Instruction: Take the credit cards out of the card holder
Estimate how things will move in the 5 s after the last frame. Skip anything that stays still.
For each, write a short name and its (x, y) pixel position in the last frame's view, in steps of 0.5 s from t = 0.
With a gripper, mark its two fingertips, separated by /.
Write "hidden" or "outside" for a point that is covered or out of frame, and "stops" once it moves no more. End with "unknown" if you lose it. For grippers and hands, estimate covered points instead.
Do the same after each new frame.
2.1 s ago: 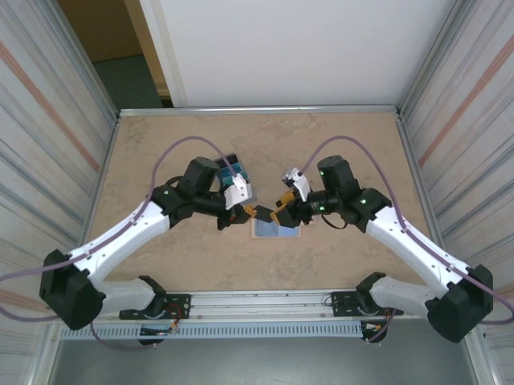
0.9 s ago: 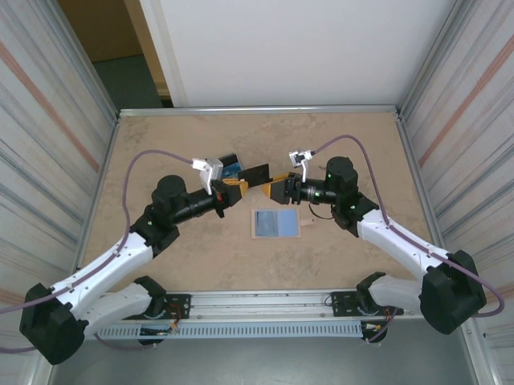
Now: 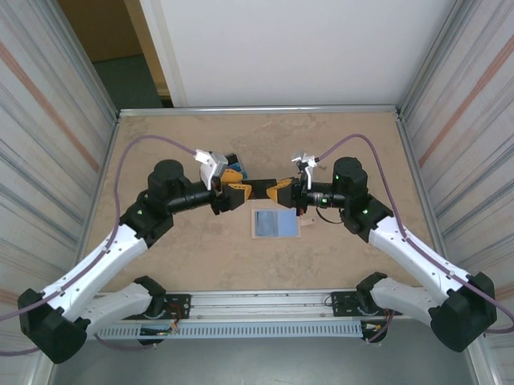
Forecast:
black credit card: (259, 189) (261, 201) (258, 193) (245, 180) (232, 166) (226, 160) stops
robot's left gripper: (242, 177)/(250, 188) (256, 189)/(260, 202) (255, 194)/(255, 194) (237, 171)/(237, 171) (226, 163)/(226, 164) (227, 157)/(227, 157) (227, 159)/(227, 160) (225, 158)/(226, 160) (224, 154)/(225, 157) (212, 151)/(233, 171) (197, 179)/(225, 190)
robot's right gripper: (268, 189)/(268, 189) (267, 201)/(267, 201) (268, 199)/(278, 185) (277, 184)/(298, 173) (280, 180)/(303, 172) (280, 180)/(303, 172) (282, 179)/(305, 171) (283, 178)/(306, 170) (283, 178)/(306, 171) (277, 193)/(297, 188) (271, 217)/(284, 214)

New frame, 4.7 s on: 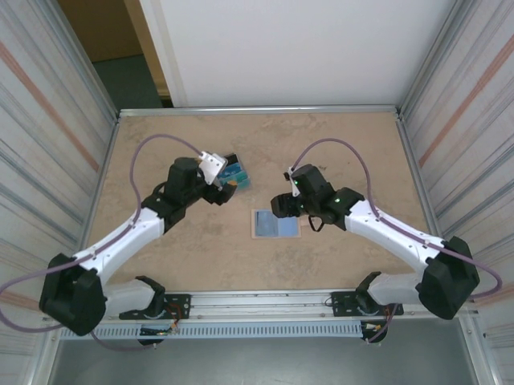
robot's left gripper: (208, 165)/(232, 182) (190, 185)/(219, 192) (186, 189)/(215, 193) (186, 190)/(215, 193) (193, 187)/(222, 194) (202, 184)/(231, 194) (217, 188)/(244, 201) (230, 200)/(254, 216) (236, 201)/(259, 218) stops
robot's right gripper: (275, 203)/(293, 198) (265, 221)/(278, 217) (258, 227)/(271, 223) (259, 227)/(270, 223) (264, 223)/(270, 221) (279, 220)/(286, 218) (290, 219)/(297, 219) (296, 212)/(303, 213) (288, 209)/(294, 210) (278, 213)/(282, 214) (274, 217)/(278, 218)

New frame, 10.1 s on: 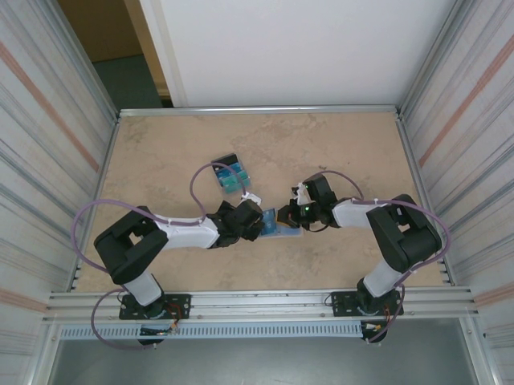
blue credit card: (268, 221) (270, 221) (270, 221) (270, 221) (271, 221) (273, 221) (275, 221) (276, 221) (276, 220) (276, 220) (281, 217)
robot's left gripper: (233, 209)/(256, 222) (232, 208)/(256, 222) (238, 201)/(262, 216) (241, 205)/(264, 219) (240, 205)/(263, 220) (239, 206)/(262, 221) (238, 206)/(261, 221) (250, 201)/(271, 217) (249, 203)/(270, 220) stops
robot's right gripper: (275, 218)/(276, 219) (277, 217)/(277, 218) (277, 218)/(277, 218) (276, 216)/(277, 218) (276, 217)/(277, 217) (282, 218)/(282, 218) (284, 219)/(284, 219) (284, 218)/(284, 218) (286, 216)/(286, 216) (278, 219)/(281, 220) (284, 215)/(284, 215)

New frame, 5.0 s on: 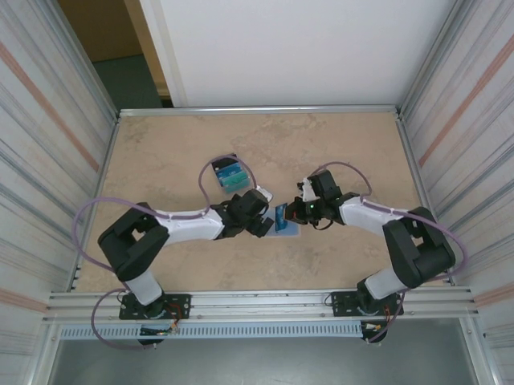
blue credit card: (281, 217) (276, 206) (266, 209) (265, 213) (258, 205) (250, 188) (252, 181) (258, 189) (258, 194) (249, 183) (241, 172)
robot's left gripper: (245, 204)/(267, 220) (235, 181)/(259, 198) (248, 189)/(258, 209) (263, 212)/(263, 215) (256, 207)/(256, 207) (241, 190)/(241, 190) (247, 184)/(247, 184) (230, 177)/(239, 185) (257, 195)/(261, 211) (262, 208)/(262, 208) (240, 170)/(240, 170)
robot's right gripper: (284, 215)/(284, 215) (280, 204)/(280, 204) (271, 208)/(271, 208) (271, 216)/(271, 216) (275, 203)/(286, 190) (269, 187)/(278, 180) (259, 179)/(262, 176) (261, 183)/(261, 183) (268, 203)/(268, 202) (270, 209)/(275, 195) (285, 180)/(305, 168)

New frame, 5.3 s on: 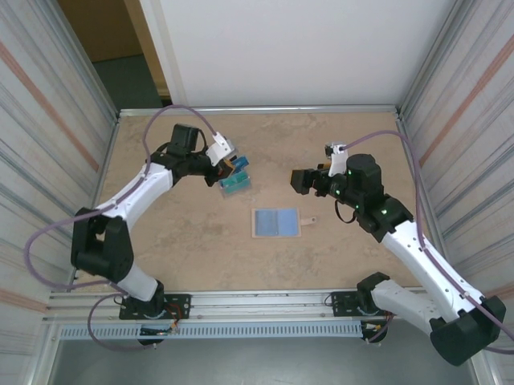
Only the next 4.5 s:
robot's left gripper: (234, 168)/(234, 168) (231, 165)/(231, 165) (231, 167)/(231, 167) (227, 170)/(228, 172) (224, 160)/(229, 170) (203, 167)/(225, 186) (187, 186)/(215, 194) (184, 191)/(212, 195) stops
robot's right gripper: (294, 169)/(319, 165) (300, 168)/(328, 168) (305, 168)/(333, 169) (306, 168)/(335, 169) (296, 183)/(325, 183) (275, 205)/(301, 202) (262, 216)/(283, 213) (258, 220)/(275, 217) (256, 225)/(273, 221) (257, 225)/(270, 221)

